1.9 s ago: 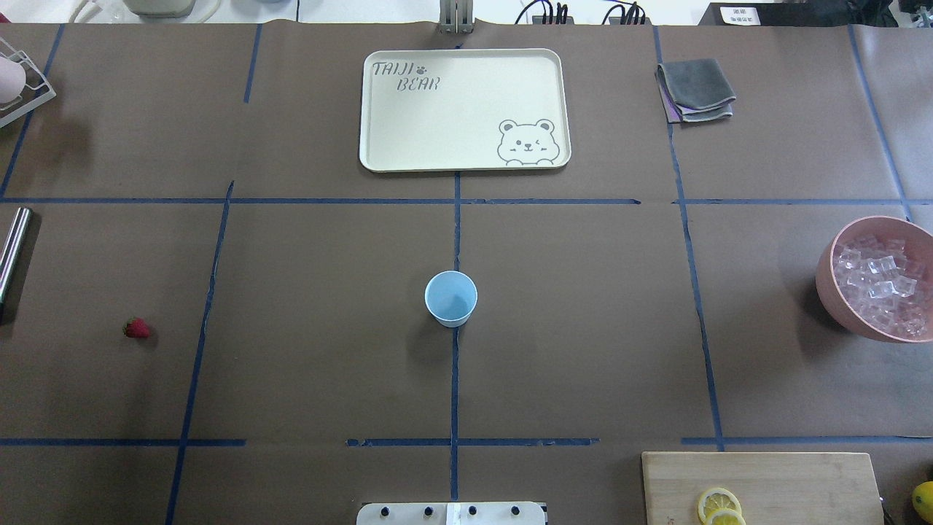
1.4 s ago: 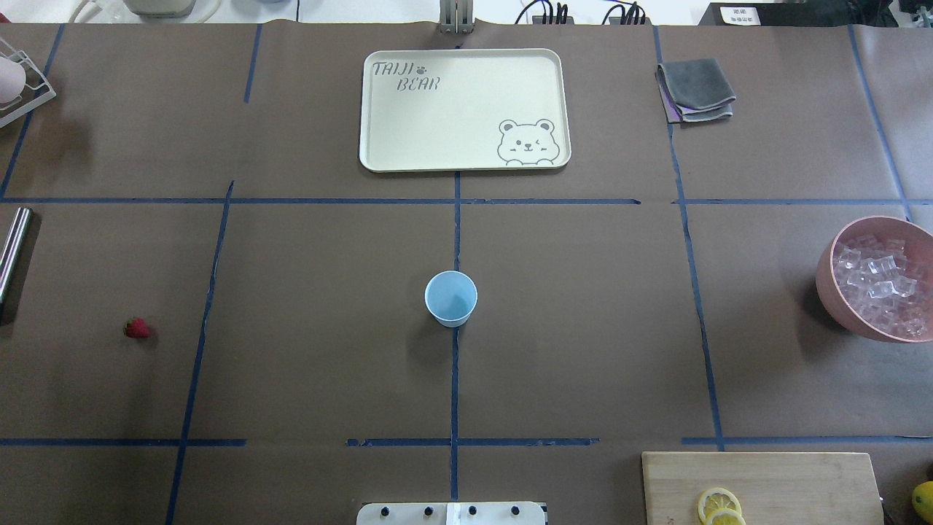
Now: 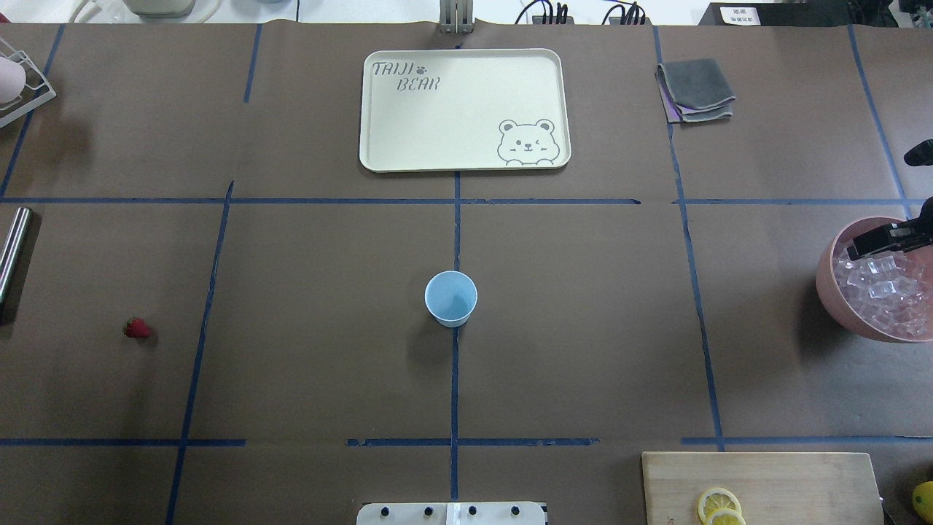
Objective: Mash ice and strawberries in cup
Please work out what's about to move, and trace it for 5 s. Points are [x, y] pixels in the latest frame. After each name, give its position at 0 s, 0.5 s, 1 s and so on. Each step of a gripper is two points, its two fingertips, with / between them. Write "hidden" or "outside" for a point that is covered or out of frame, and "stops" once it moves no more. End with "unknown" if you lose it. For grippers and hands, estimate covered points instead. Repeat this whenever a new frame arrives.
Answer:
clear ice cube: [876, 265] [876, 265] [876, 265] [876, 265] [876, 265] [850, 242] [817, 214] [782, 187] [671, 206] [556, 232] [465, 262]
robot's right gripper: [850, 254]/[899, 246] [856, 263]/[902, 251] [857, 265]/[899, 253] [863, 270]/[903, 259] [870, 267]/[886, 263] [876, 255]/[889, 252] [873, 214]/[886, 211] [773, 187]/[787, 186] [662, 196]/[677, 195] [543, 232]/[559, 232] [444, 268]/[460, 269]

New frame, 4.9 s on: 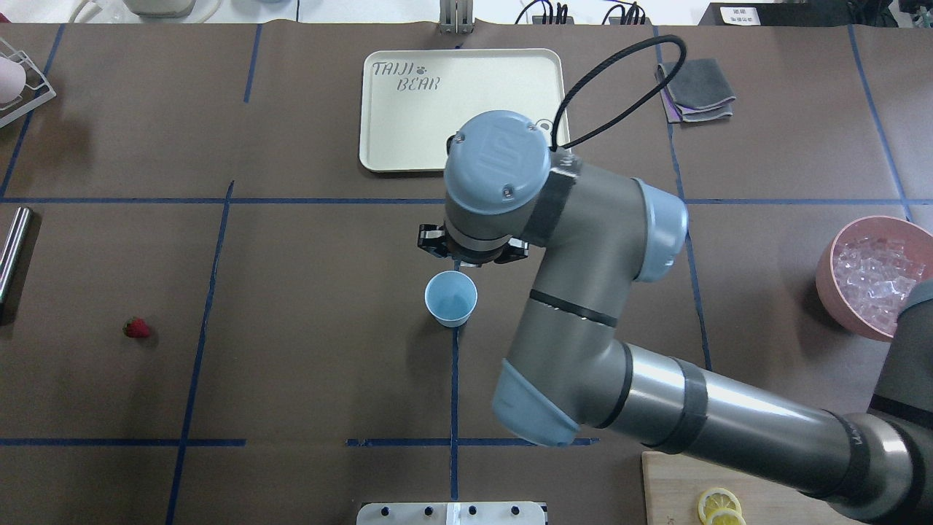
clear ice cube: [465, 262] hidden hidden hidden [445, 308] stops
robot's right gripper: [462, 259]/[478, 260] [436, 282]/[452, 284] [433, 286]/[463, 289] [434, 268]/[494, 274] [579, 217]/[642, 215] [749, 221]/[809, 209] [844, 254]/[897, 238] [862, 271]/[909, 258] [873, 285]/[913, 276] [871, 290]/[905, 282] [866, 296]/[898, 288]

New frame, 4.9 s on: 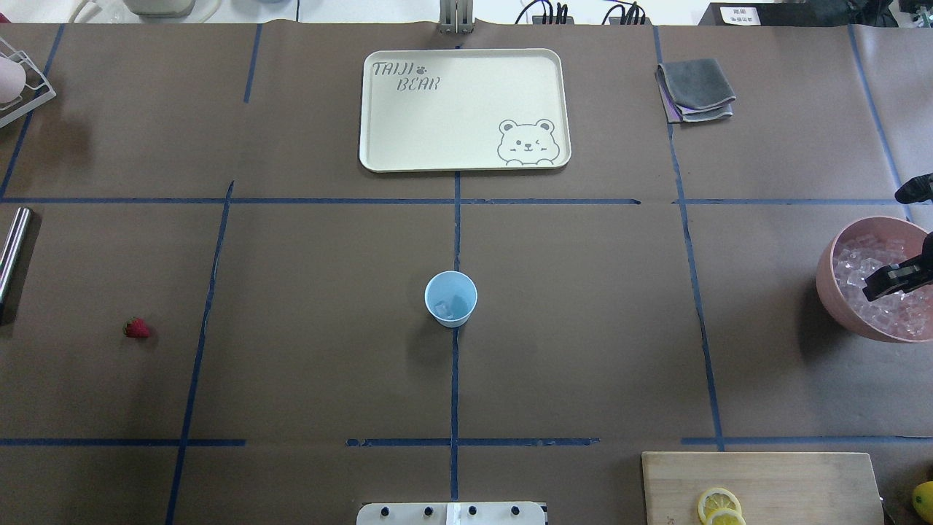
clear ice cube: [879, 290] [879, 290] [877, 293] [873, 290] [837, 236] [683, 227] [504, 265] hidden [456, 303] stops
robot's right gripper: [866, 295]/[899, 287] [867, 298]/[898, 291] [871, 300]/[894, 294] [871, 294]/[886, 290] [844, 244]/[861, 240] [669, 228]/[687, 227] [495, 260]/[513, 263] [441, 294]/[458, 296] [440, 293]/[461, 296] [423, 281]/[483, 290] [535, 236]/[598, 239]

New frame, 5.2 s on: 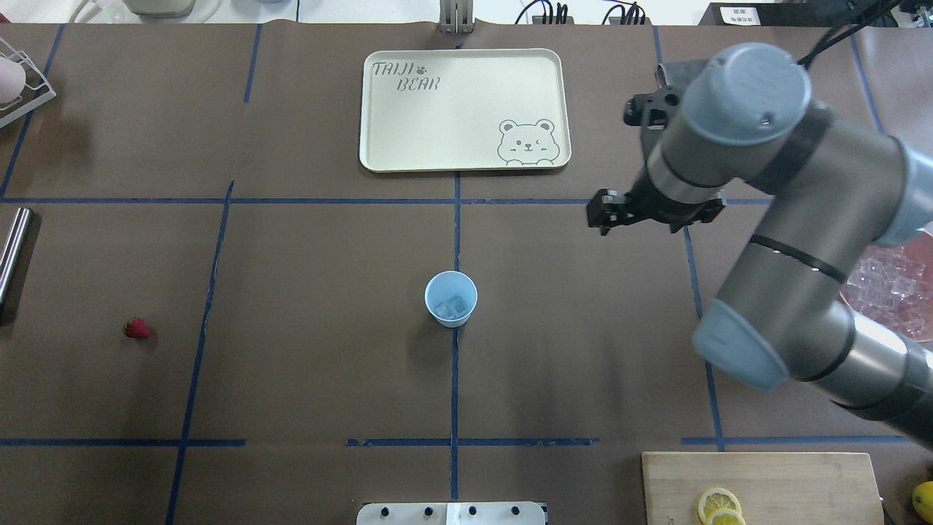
clear ice cube: [902, 286] [902, 286] [902, 286] [902, 286] [902, 286] [902, 286] [902, 286] [902, 286] [902, 286] [903, 287] [883, 281]
robot's right gripper: [599, 230]/[662, 228] [790, 243]/[850, 232] [872, 280]/[928, 267] [887, 285]/outside [893, 288]/outside [891, 286]/[930, 287] [885, 281]/[923, 282] [885, 281]/[922, 283] [885, 286]/[920, 287] [888, 288]/[919, 289] [891, 285]/[907, 285]

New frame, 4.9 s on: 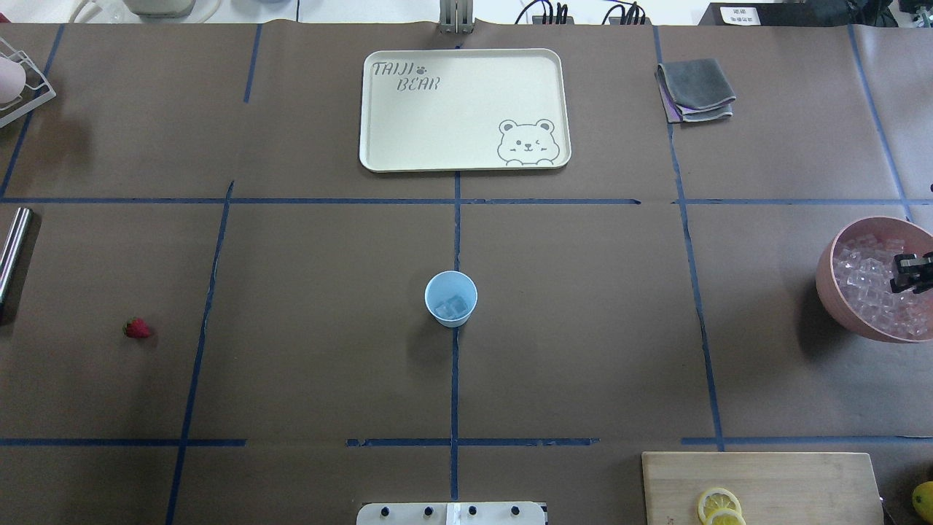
clear ice cube: [904, 289] [822, 257] [740, 225] [622, 222] [491, 254] hidden hidden hidden [448, 302] stops
robot's right gripper: [893, 287]/[909, 288] [880, 259]/[896, 259] [779, 205]/[795, 205] [608, 219]/[625, 219] [472, 257]/[490, 257] [427, 298]/[444, 299] [436, 294]/[452, 295] [428, 295]/[462, 296] [442, 248]/[502, 253] [598, 149]/[660, 148] [821, 132]/[878, 119]

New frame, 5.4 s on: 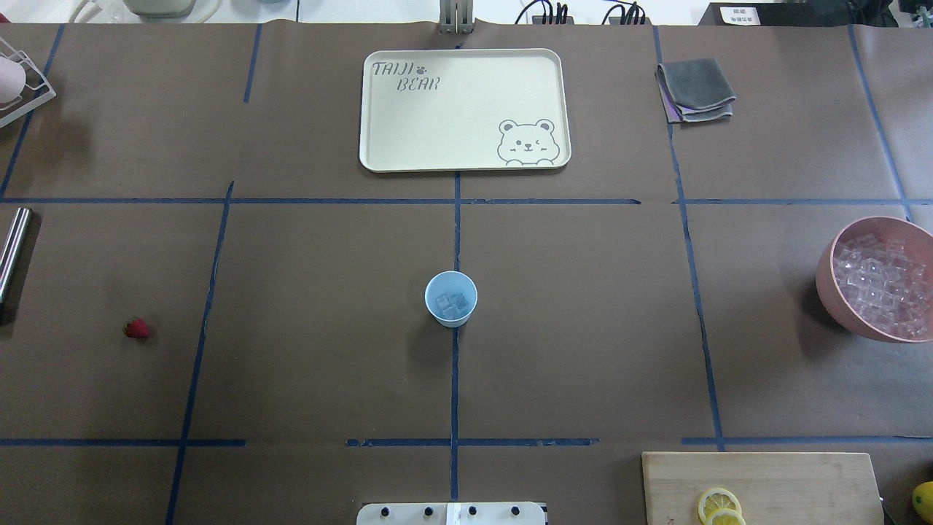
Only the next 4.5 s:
red strawberry: [137, 328] [137, 328] [137, 328] [137, 328] [137, 328] [137, 328] [137, 328] [140, 326] [151, 319] [219, 283]
robot's left gripper: outside outside [11, 235]/[63, 250] [78, 285]/[131, 298] [98, 305]/[149, 318] [103, 314]/[151, 327] [109, 317]/[153, 329] [129, 321]/[146, 325] [146, 310]/[163, 315] [202, 277]/[221, 282]

